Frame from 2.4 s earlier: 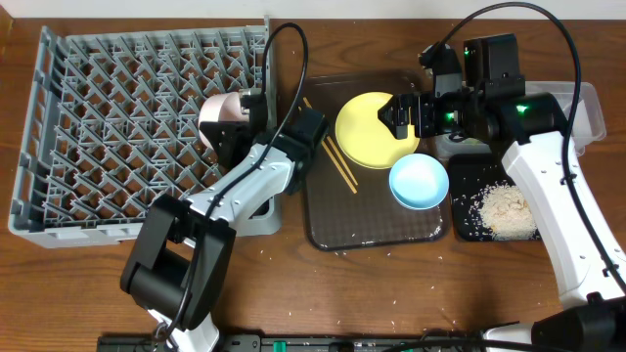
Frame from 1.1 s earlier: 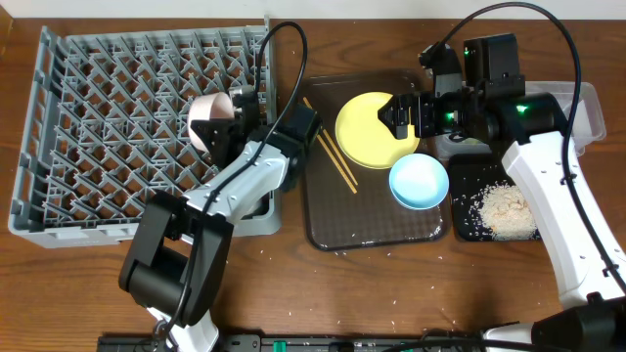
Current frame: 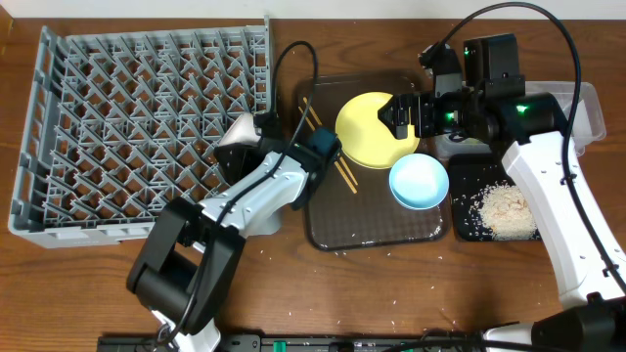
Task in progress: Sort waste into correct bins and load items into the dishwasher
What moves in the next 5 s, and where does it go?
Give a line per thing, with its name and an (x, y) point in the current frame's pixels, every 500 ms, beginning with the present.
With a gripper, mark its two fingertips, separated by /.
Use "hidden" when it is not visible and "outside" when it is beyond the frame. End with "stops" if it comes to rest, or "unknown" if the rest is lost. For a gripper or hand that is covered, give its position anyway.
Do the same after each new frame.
pale pink bowl: (240, 139) (239, 144) (238, 149) (238, 154) stops
light blue bowl: (419, 182) (419, 182) (419, 182) (419, 182) (419, 182) (419, 182) (413, 183) (403, 186) hidden hidden (213, 70)
robot's left gripper: (217, 151)/(231, 153) (248, 156)/(285, 155) (292, 155)/(329, 146) (312, 154)/(345, 146) (370, 157)/(404, 159) (373, 178)/(404, 184) (384, 183)/(395, 185) (375, 184)/(377, 184) (290, 102)/(292, 102) (189, 56)/(191, 55) (197, 72)/(198, 72)
robot's right gripper: (380, 114)/(423, 109) (380, 114)/(423, 109) (380, 110)/(422, 104) (493, 48)/(543, 65) (572, 60)/(624, 94) (571, 63)/(623, 98) stops

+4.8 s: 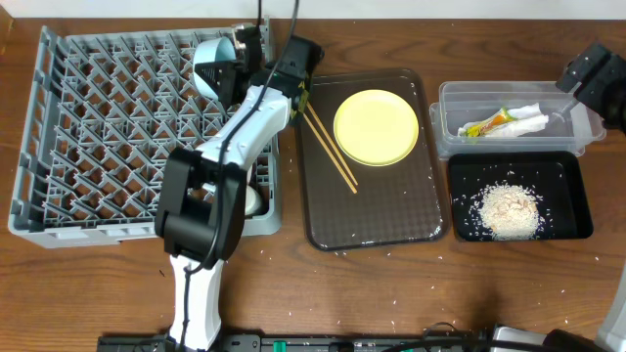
light blue bowl: (213, 67) (212, 73) (233, 82) (244, 95) hidden hidden (246, 100) stops
yellow plate: (376, 128) (376, 128) (376, 128) (376, 128) (376, 128) (376, 128) (376, 128) (377, 128) (381, 127) (384, 126) (390, 123)
robot's left gripper: (196, 69)/(197, 69) (198, 74)/(199, 74) (212, 85)/(215, 86) (229, 94)/(247, 100) (234, 80)/(275, 85) (309, 115)/(338, 108) (330, 139)/(355, 130) (332, 142)/(356, 133) (349, 148)/(372, 141) (351, 147)/(367, 140) (355, 143)/(357, 142)

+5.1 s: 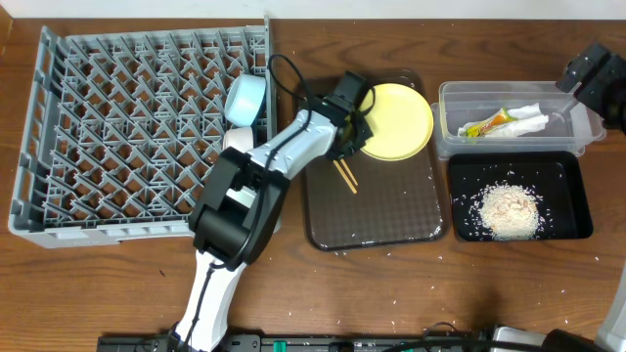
yellow plate: (391, 122) (382, 113) (394, 79) (298, 51) (214, 40) (189, 58) (191, 76) stops
robot's left gripper: (354, 140)/(355, 139) (344, 126)/(345, 126) (352, 93)/(353, 92) (246, 49)/(248, 49) (150, 56)/(152, 56) (125, 62)/(127, 61) (149, 65)/(154, 65) (141, 64)/(176, 62) (207, 71)/(242, 66) (332, 128)/(359, 123) (332, 133)/(354, 124)

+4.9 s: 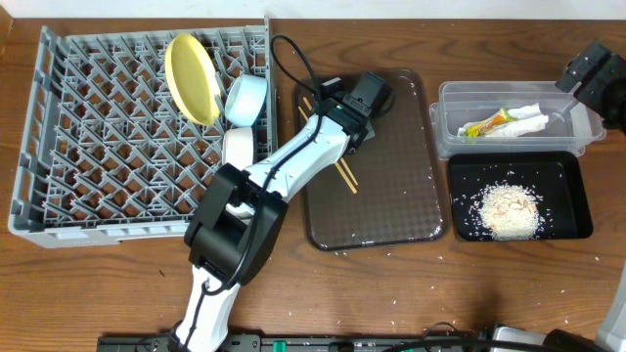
wooden chopstick: (331, 141) (331, 141) (334, 141) (338, 129) (290, 117) (204, 134) (216, 158) stops
robot's left gripper: (331, 133)/(355, 123) (331, 140)/(352, 131) (336, 149)/(349, 144) (348, 152)/(349, 152) (267, 107)/(269, 107) (198, 144)/(200, 144) (189, 155)/(208, 158) (262, 115)/(278, 112) (326, 147)/(341, 143) (331, 165)/(345, 161) (338, 172)/(351, 168)

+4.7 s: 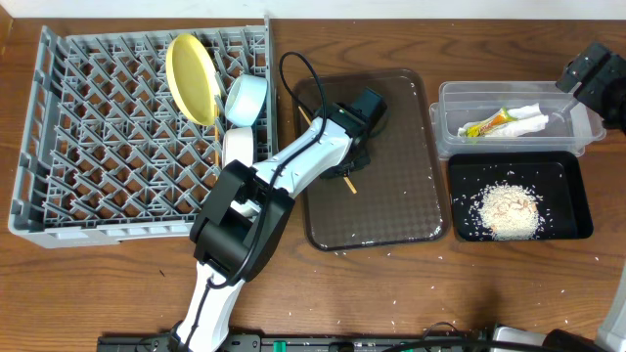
wooden chopstick: (327, 150) (334, 149) (328, 138) (248, 95) (218, 126) (215, 160) stops
robot's left gripper: (333, 166)/(347, 162) (343, 172)/(347, 170) (347, 170)/(349, 170) (247, 136)/(249, 136) (200, 157)/(202, 157) (201, 168)/(217, 170) (200, 164)/(217, 164) (206, 158)/(238, 155) (175, 182)/(229, 182) (134, 165)/(195, 159) (126, 169)/(178, 156)

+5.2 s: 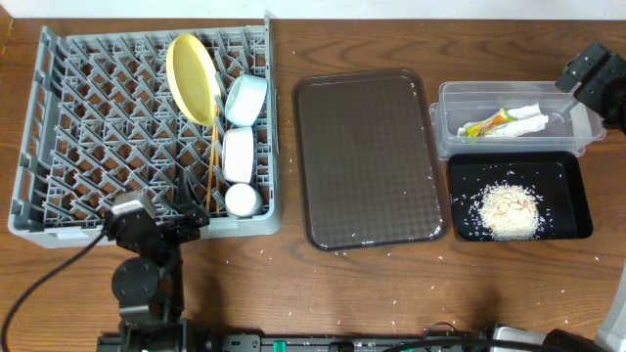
robot's left gripper: (132, 187)/(181, 173) (138, 203)/(186, 190) (142, 208)/(189, 195) stops
robot's right gripper: (570, 65)/(623, 99) (570, 65)/(623, 99) (570, 65)/(623, 99) (570, 65)/(623, 99) (568, 69)/(620, 104) (515, 98)/(572, 117) (472, 163)/(526, 171) (458, 193)/(508, 197) (448, 202)/(499, 199) stops

